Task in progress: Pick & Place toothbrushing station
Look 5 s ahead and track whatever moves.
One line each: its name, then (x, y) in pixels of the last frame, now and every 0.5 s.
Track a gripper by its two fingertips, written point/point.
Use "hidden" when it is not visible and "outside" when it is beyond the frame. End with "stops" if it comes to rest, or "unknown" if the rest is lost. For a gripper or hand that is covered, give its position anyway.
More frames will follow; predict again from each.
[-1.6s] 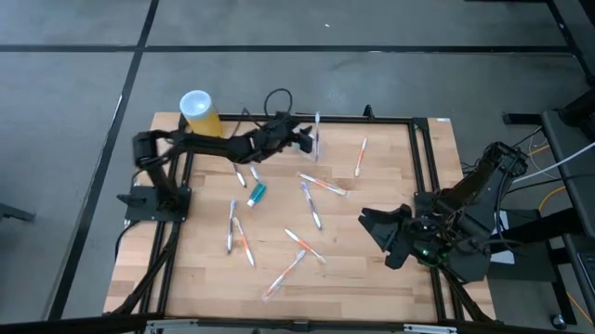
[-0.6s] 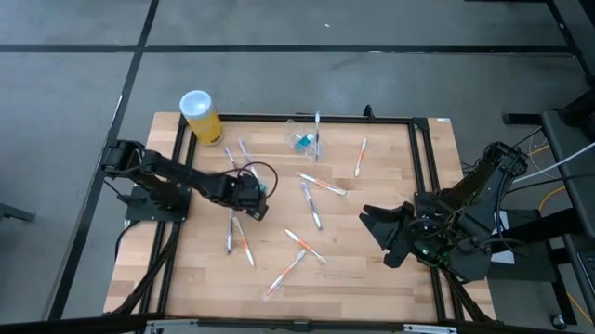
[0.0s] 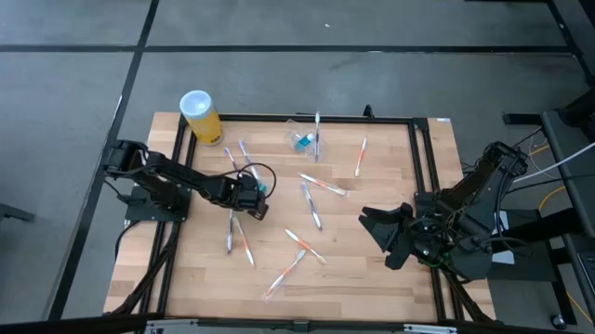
small teal mouthwash bottle: (257, 194) (276, 172) (295, 150) (306, 137) (304, 137) (300, 138) (299, 138) (297, 137) hidden hidden hidden
robot's left gripper: (247, 200)/(257, 205) (257, 204)/(260, 206) (297, 149)/(299, 147) (311, 149)/(312, 146) (305, 147)/(306, 143) (303, 149)/(304, 145) (301, 149)/(302, 143) (307, 136)/(307, 126) (321, 146)/(318, 145) (298, 136)/(299, 145) (309, 149)/(306, 158)
robot's right gripper: (359, 217)/(363, 209) (360, 215)/(364, 207) (362, 211)/(367, 203) (364, 209)/(369, 201) (366, 205)/(371, 198) (368, 202)/(373, 196) (368, 202)/(373, 195) (368, 202)/(373, 195) (368, 202)/(373, 196) (366, 205)/(371, 197) (370, 210)/(376, 202)

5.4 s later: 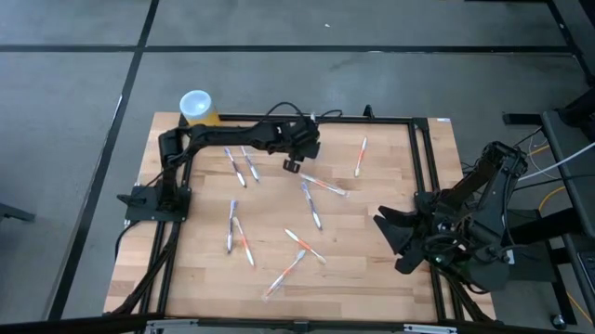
robot's left gripper: (310, 141)/(307, 150) (307, 141)/(305, 149) (306, 140)/(304, 149) (304, 135)/(303, 141) (296, 123)/(296, 123) (297, 130)/(297, 131) (308, 139)/(308, 140) (311, 137)/(311, 138) (303, 120)/(303, 120) (307, 117)/(307, 118) (304, 106)/(304, 107)

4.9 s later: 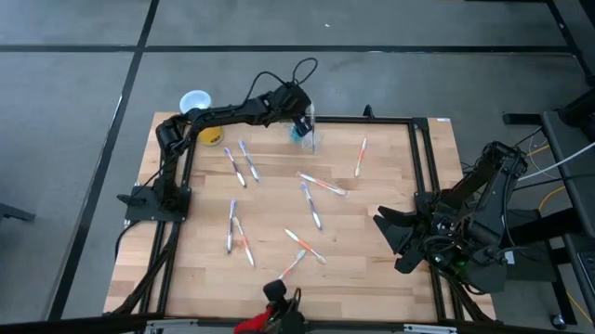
wrapped purple toothbrush: (312, 129) (310, 129) (309, 129) (309, 128) (309, 124) (310, 121) (310, 117) stops
robot's left gripper: (305, 108)/(305, 108) (302, 120)/(302, 120) (303, 117)/(303, 117) (305, 151)/(305, 151) (308, 150)/(308, 151) (310, 138)/(310, 138) (314, 134)/(314, 134) (278, 152)/(278, 152) (247, 159)/(250, 159) (242, 151)/(250, 150) (245, 148)/(248, 148)

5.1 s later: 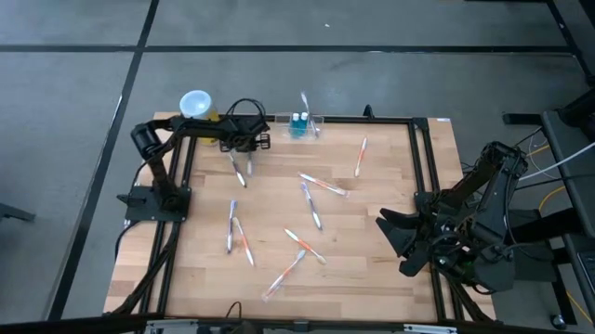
wrapped purple toothbrush: (249, 153) (289, 115) (290, 100) (315, 104) (318, 107) (316, 117) (313, 119) (314, 115) (315, 121) stops
robot's left gripper: (250, 146)/(251, 146) (286, 102)/(286, 102) (285, 92)/(285, 92) (319, 93)/(319, 93) (322, 95)/(322, 95) (318, 110)/(319, 110) (316, 109)/(316, 109) (316, 110)/(316, 110) (311, 119)/(316, 122) (271, 122)/(280, 131) (231, 162)/(242, 159)

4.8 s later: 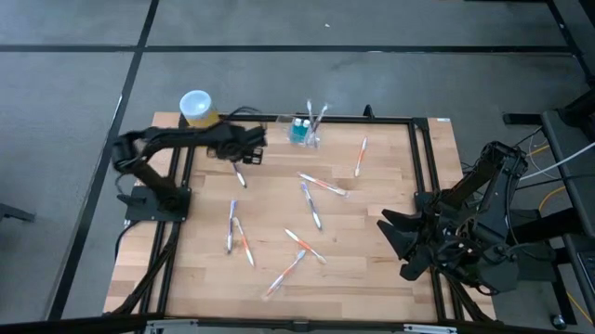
wrapped purple toothbrush: (235, 167) (235, 167) (235, 167) (238, 166) (270, 162) (303, 159) (309, 162) (313, 164) (314, 161) (321, 134) (320, 127)
robot's left gripper: (232, 155)/(244, 156) (226, 163)/(236, 160) (232, 174)/(241, 171) (237, 177)/(240, 177) (282, 170)/(283, 170) (299, 170)/(299, 170) (306, 177)/(306, 177) (308, 178)/(307, 178) (308, 177)/(308, 178) (295, 171)/(297, 174) (261, 150)/(263, 156)
robot's right gripper: (378, 222)/(383, 211) (379, 221)/(383, 211) (377, 218)/(382, 208) (376, 215)/(380, 206) (366, 201)/(371, 192) (356, 181)/(360, 173) (333, 162)/(334, 155) (319, 152)/(319, 146) (310, 146)/(310, 145) (319, 117)/(319, 117) (324, 101)/(325, 100)

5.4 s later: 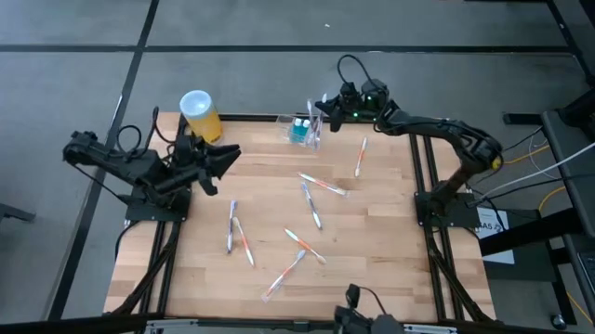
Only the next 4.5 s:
robot's left gripper: (240, 146)/(241, 151) (246, 156)/(247, 160) (248, 159)/(250, 164) (248, 168)/(251, 172) (243, 171)/(245, 175) (242, 172)/(244, 176) (240, 170)/(243, 174) (241, 172)/(244, 176) (243, 175)/(246, 179) (247, 181)/(249, 186)
robot's right gripper: (316, 104)/(316, 104) (316, 109)/(316, 109) (317, 106)/(317, 105) (313, 101)/(314, 100) (311, 112)/(313, 108) (320, 102)/(323, 98) (347, 109)/(351, 105) (367, 150)/(372, 147) (358, 147)/(364, 147) (363, 146)/(369, 146)

